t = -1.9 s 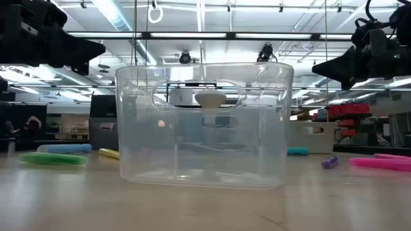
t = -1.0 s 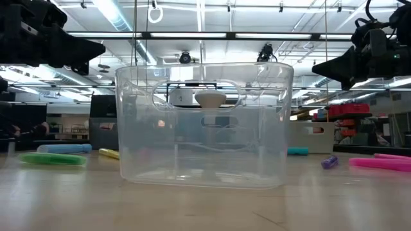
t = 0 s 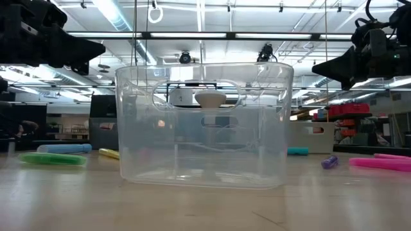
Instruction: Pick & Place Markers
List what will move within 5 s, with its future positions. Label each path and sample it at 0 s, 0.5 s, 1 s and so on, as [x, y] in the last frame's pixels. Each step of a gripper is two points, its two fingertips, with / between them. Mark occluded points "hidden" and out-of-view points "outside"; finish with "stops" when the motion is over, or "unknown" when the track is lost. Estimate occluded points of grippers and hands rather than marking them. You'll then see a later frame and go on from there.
robot's left gripper: [105, 50]/[103, 49] [105, 55]/[103, 52] [108, 71]/[105, 57] [115, 63]/[118, 51] [108, 52]/[115, 43] [85, 47]/[95, 42] [73, 55]/[85, 52] [78, 59]/[89, 57] [79, 65]/[92, 64] [77, 91]/[91, 90] [52, 121]/[68, 122]

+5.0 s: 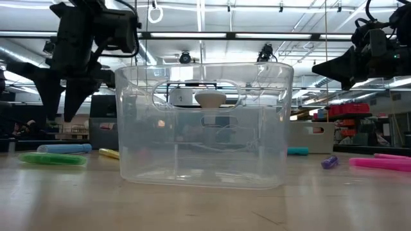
light blue marker: [64, 149] [64, 149] [64, 146] [65, 133] [66, 120] [68, 99] [70, 69] [83, 44] [134, 47] [177, 65] [180, 102]
robot's left gripper: [52, 121]/[68, 122] [57, 141]/[72, 141] [55, 153]/[70, 153] [57, 156]/[65, 156] [61, 138]/[70, 138] [53, 107]/[63, 107] [56, 68]/[67, 69] [79, 54]/[91, 55] [134, 59]/[146, 60] [172, 71]/[184, 71] [175, 106]/[187, 107]

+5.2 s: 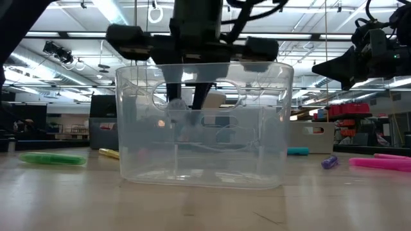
light blue marker: [182, 117] [189, 147] [179, 156] [172, 156] stops
robot's left gripper: [179, 123]/[191, 124] [189, 136]/[204, 137] [169, 130]/[219, 134] [180, 91]/[230, 91] [171, 65]/[219, 65] [149, 63]/[195, 67] [98, 71]/[146, 77] [6, 71]/[69, 80] outside/[25, 91] outside outside

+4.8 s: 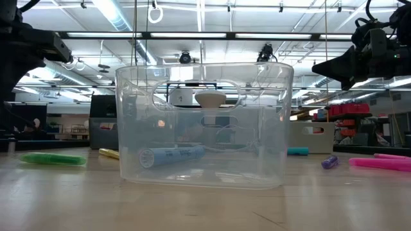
light blue marker: hidden hidden hidden hidden hidden hidden [3, 150] [3, 128] [3, 113] [4, 81] [9, 41]

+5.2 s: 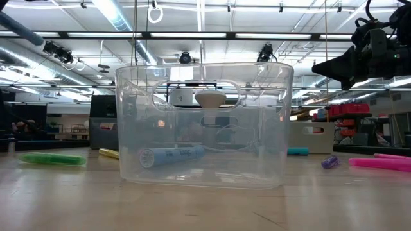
light blue marker: [12, 26] [14, 17] [26, 26] [63, 39] [123, 43] [183, 47] [211, 66] [216, 96] [218, 121] [208, 132] [216, 158]
robot's left gripper: outside outside outside/[4, 16] [51, 50]/[60, 51] [121, 48]/[131, 48] [185, 52]/[197, 50] [199, 60]/[211, 59] [204, 103]/[216, 103] [214, 125]/[227, 125] [204, 129]/[217, 129] [195, 129]/[227, 129]

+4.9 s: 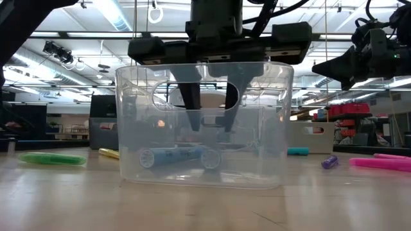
light blue marker: [210, 158] [242, 159] [261, 160] stops
robot's left gripper: [196, 129]/[226, 129] [191, 129]/[232, 129] [191, 127]/[233, 127] [185, 88]/[226, 83] [156, 47]/[188, 43] [157, 38]/[188, 32] [152, 38]/[184, 32] [109, 64]/[135, 65] [49, 73]/[38, 67] [30, 78]/outside [36, 77]/outside

